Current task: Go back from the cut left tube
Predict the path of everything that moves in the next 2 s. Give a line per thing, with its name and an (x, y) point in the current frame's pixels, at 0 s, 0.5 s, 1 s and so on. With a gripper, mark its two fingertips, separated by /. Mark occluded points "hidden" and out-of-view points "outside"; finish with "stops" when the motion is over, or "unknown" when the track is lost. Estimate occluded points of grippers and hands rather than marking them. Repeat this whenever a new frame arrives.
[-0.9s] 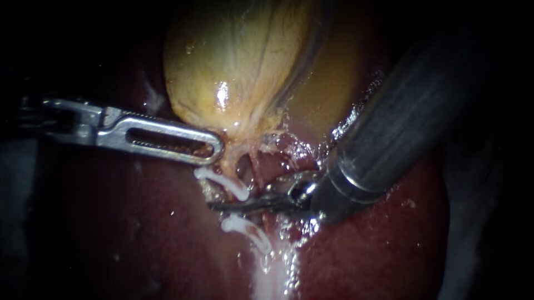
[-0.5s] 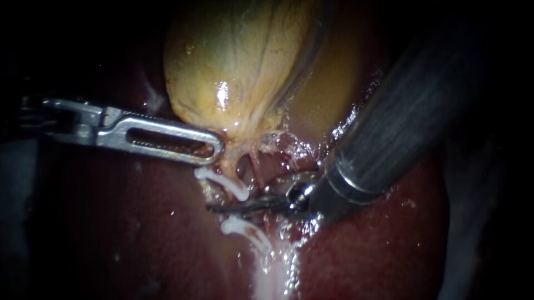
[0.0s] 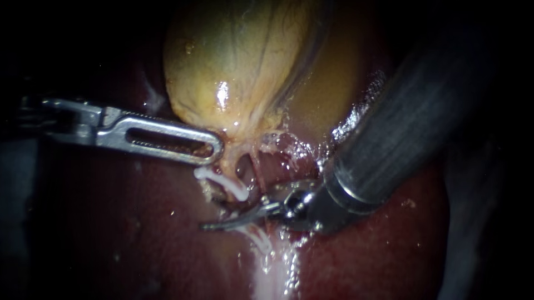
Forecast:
cut tube with white clip: (228, 176) (224, 173) (233, 178) (242, 182) (247, 184)
left gripper: (222, 148)/(219, 154) (219, 144)/(216, 151) (230, 149)/(228, 156) (242, 154)/(239, 160) (249, 157)/(246, 163)
right gripper: (199, 227)/(214, 201) (254, 247)/(254, 208) (283, 230)/(279, 188) (313, 213)/(305, 167) (330, 202)/(320, 155)

